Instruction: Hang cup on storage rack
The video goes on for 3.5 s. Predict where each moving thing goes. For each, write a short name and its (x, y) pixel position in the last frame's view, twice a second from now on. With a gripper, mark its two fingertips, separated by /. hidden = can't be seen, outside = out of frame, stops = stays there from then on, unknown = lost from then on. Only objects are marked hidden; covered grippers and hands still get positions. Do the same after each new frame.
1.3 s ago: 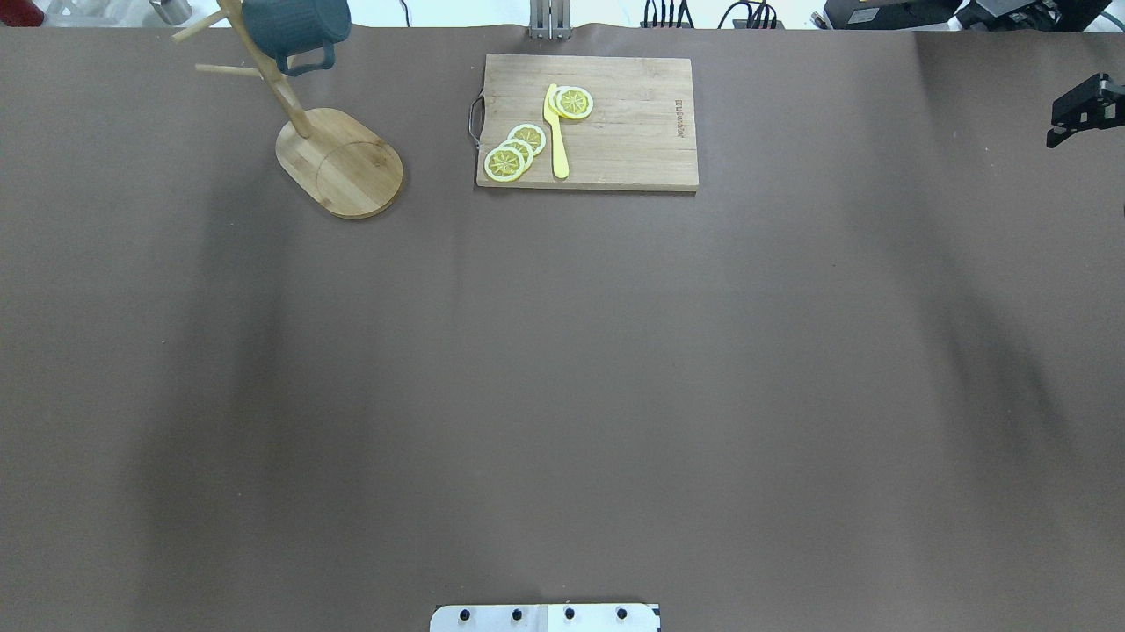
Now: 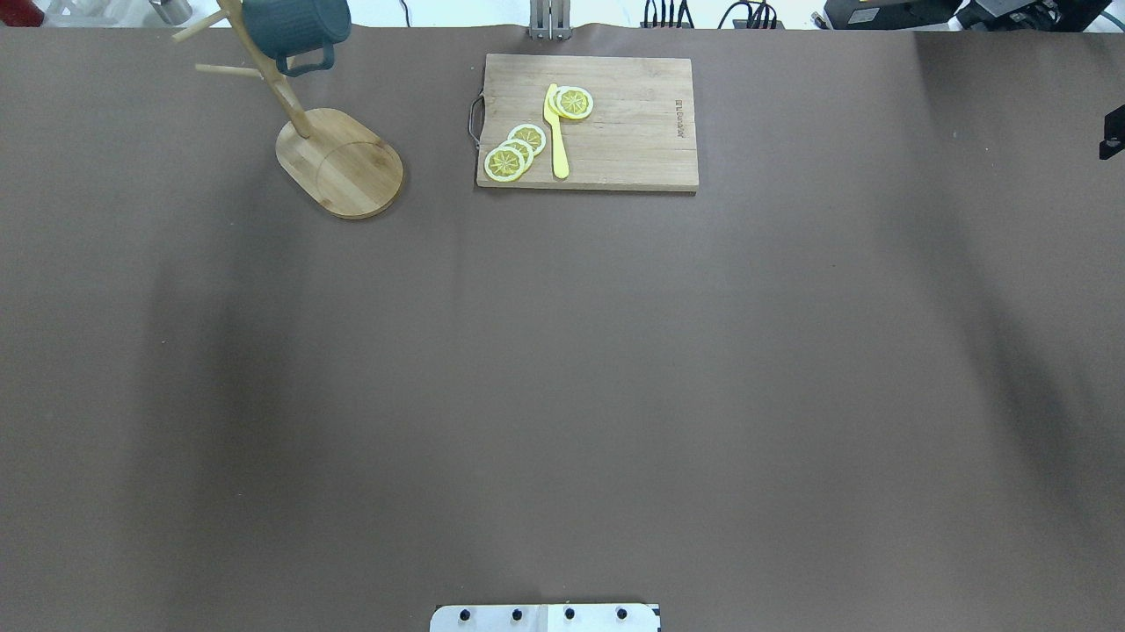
robot's right gripper: (1115, 152)/outside outside outside outside outside outside stops

